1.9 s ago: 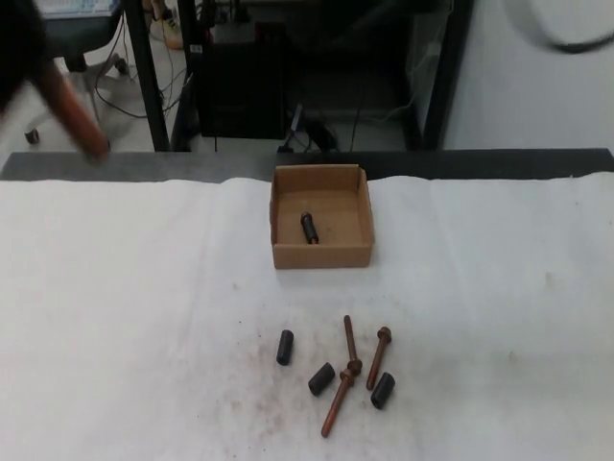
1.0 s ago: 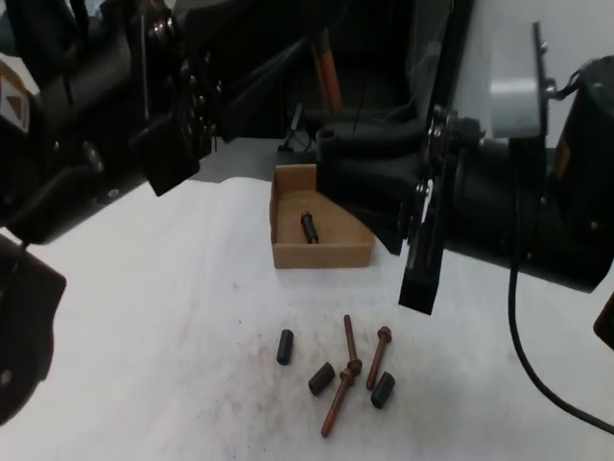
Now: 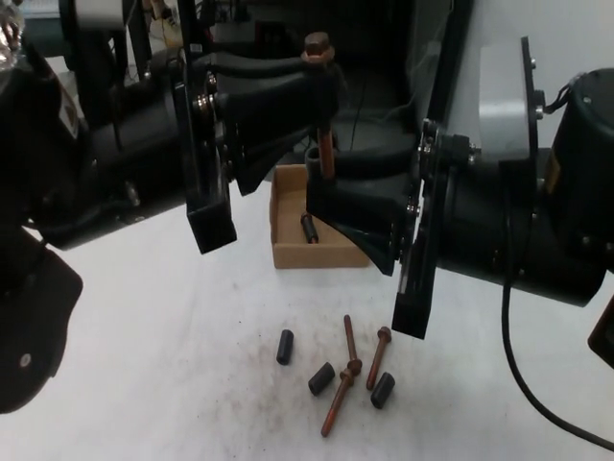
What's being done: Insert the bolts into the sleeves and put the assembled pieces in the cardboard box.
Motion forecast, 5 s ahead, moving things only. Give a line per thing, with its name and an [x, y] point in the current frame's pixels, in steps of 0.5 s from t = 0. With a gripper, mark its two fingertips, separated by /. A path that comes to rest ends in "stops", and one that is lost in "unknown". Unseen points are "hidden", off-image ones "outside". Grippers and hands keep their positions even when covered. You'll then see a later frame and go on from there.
rusty bolt: [321, 104] [311, 72] [289, 68] [290, 73] [291, 80] [292, 91] [291, 90] [291, 91] [296, 107] [304, 128] [310, 146]
black sleeve: [319, 176] [319, 203] [320, 182] [322, 183] [316, 192] [312, 179] [309, 184] [309, 182] [309, 187] [310, 194] [313, 188]
left gripper: [331, 75]/[332, 96] [320, 39]/[329, 60] [298, 41]/[304, 61] [299, 45]/[306, 66] [300, 51]/[306, 72] [300, 61]/[302, 82] [299, 60]/[300, 80] [299, 60]/[301, 81] [304, 76]/[307, 97] [311, 95]/[313, 115] [273, 82]/[283, 103]
right gripper: [319, 166]/[313, 196] [319, 196]/[314, 225] [320, 174]/[314, 204] [321, 173]/[315, 203] [315, 186]/[310, 213] [313, 172]/[305, 200] [310, 178]/[302, 206] [310, 176]/[302, 204] [310, 179]/[303, 205] [310, 184]/[304, 209] [313, 177]/[307, 201]

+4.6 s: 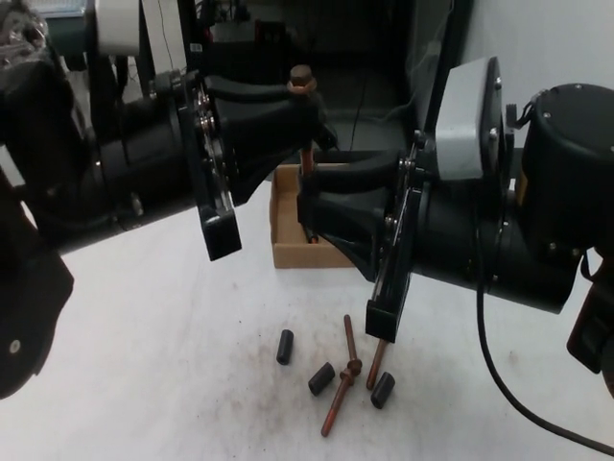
rusty bolt: [305, 132] [311, 149] [318, 167] [334, 157] [342, 144] [326, 159] [319, 152] [300, 208] stops
black sleeve: [310, 196] [314, 186] [318, 177] [332, 146] [339, 128] [324, 147] [317, 143] [296, 206] stops
left gripper: [312, 99]/[315, 119] [264, 78]/[276, 98] [216, 56]/[236, 78] [179, 104]/[208, 118] [168, 218]/[200, 224] [176, 259]/[207, 271] [191, 269]/[220, 283] [207, 274]/[236, 287] [250, 280]/[275, 290] [236, 242]/[270, 258] [284, 250]/[309, 266]
right gripper: [310, 185]/[304, 209] [313, 175]/[307, 199] [317, 165]/[311, 188] [329, 134]/[324, 154] [337, 119]/[334, 135] [326, 142]/[322, 158] [322, 119]/[318, 138] [320, 103]/[317, 131] [387, 93]/[385, 119] [566, 245]/[553, 270] [562, 286]/[557, 298]

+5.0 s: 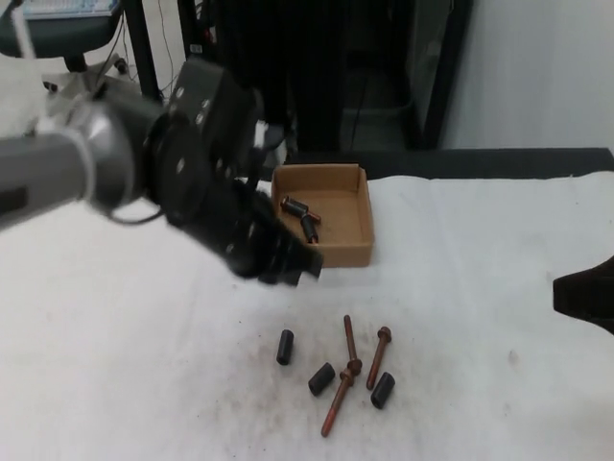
black sleeve: [285, 347] [285, 347] [285, 347] [285, 347] [285, 347] [285, 347] [285, 347] hidden hidden [249, 365] [253, 375]
left gripper: [284, 250]/[309, 266] [271, 288]/[299, 304] [264, 318]/[293, 335] [265, 336]/[293, 352] [267, 345]/[293, 360] [270, 349]/[294, 361] [273, 353]/[294, 363] [265, 333]/[284, 343] [254, 322]/[271, 332] [242, 362]/[252, 380] [253, 364]/[250, 390]
right gripper: [562, 286]/[557, 298] [563, 283]/[559, 294] [565, 280]/[561, 292] [566, 280]/[562, 290] [566, 281]/[562, 292] [567, 284]/[563, 295] [567, 288]/[563, 298] [566, 289]/[562, 300] [545, 294]/[542, 306] [470, 305]/[469, 318] [447, 294]/[448, 308]

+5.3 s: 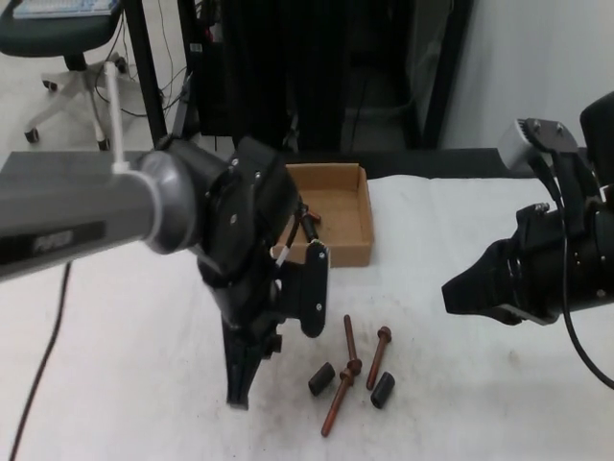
black sleeve: [270, 342] [273, 349] [276, 354] [277, 347] stops
left gripper: [271, 331]/[266, 354] [275, 339]/[269, 361] [279, 341]/[273, 362] [283, 319]/[275, 342] [294, 313]/[293, 338] [315, 332]/[335, 359] [310, 357]/[351, 396] [304, 380]/[347, 420] [307, 381]/[343, 405] [313, 381]/[342, 400] [329, 391]/[345, 404]
right gripper: [447, 291]/[449, 304] [450, 303]/[453, 316] [453, 314]/[456, 327] [456, 322]/[459, 336] [457, 325]/[460, 339] [455, 319]/[458, 333] [493, 284]/[485, 308] [531, 253]/[514, 285] [539, 251]/[522, 285] stops

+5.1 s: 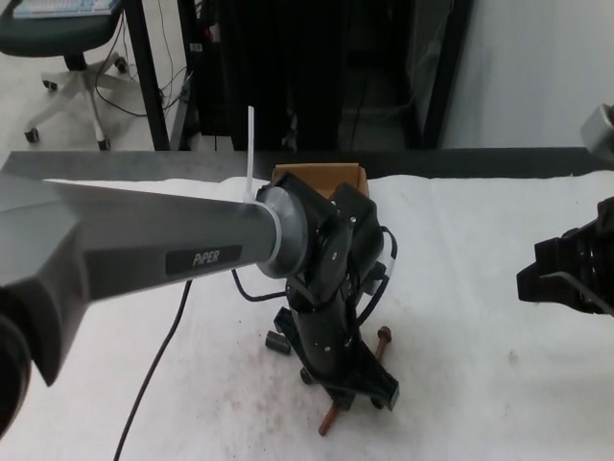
rusty bolt: [338, 402] [289, 182] [165, 322] [109, 371] [104, 365] stops
left gripper: [333, 393]/[345, 404] [281, 167]/[299, 176] [156, 304]/[177, 312] [100, 349]/[122, 357] [95, 341]/[116, 349] stops
right gripper: [539, 253]/[522, 287] [509, 269]/[505, 283] [370, 252]/[374, 269] [303, 274]/[308, 298] [290, 310]/[292, 340] [283, 323]/[284, 352] [278, 326]/[276, 353] [275, 326]/[271, 354] [277, 328]/[272, 354] [279, 330]/[274, 354] [281, 334]/[276, 353]

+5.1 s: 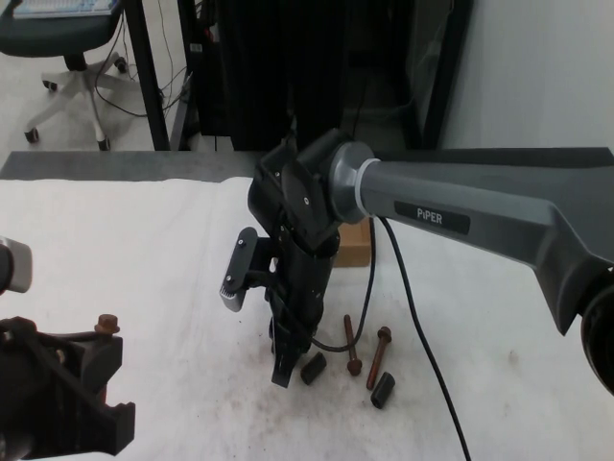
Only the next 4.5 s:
black sleeve: hidden [303, 125] [311, 129] [323, 136] [318, 131] [319, 121] [317, 120] [313, 122] stops
rusty bolt: [104, 367] [113, 182] [177, 73] [278, 15] [302, 8] [305, 11] [307, 13] [308, 14] [308, 15] [308, 20]
left gripper: [95, 342]/[116, 351] [106, 156]/[125, 172] outside outside outside [305, 0]/[315, 0] stops
right gripper: [281, 334]/[276, 352] [298, 180]/[297, 199] [313, 121]/[310, 143] [326, 126]/[317, 153] [322, 121]/[310, 150] [323, 112]/[311, 139] [322, 112]/[309, 140] [320, 114]/[306, 144] stops

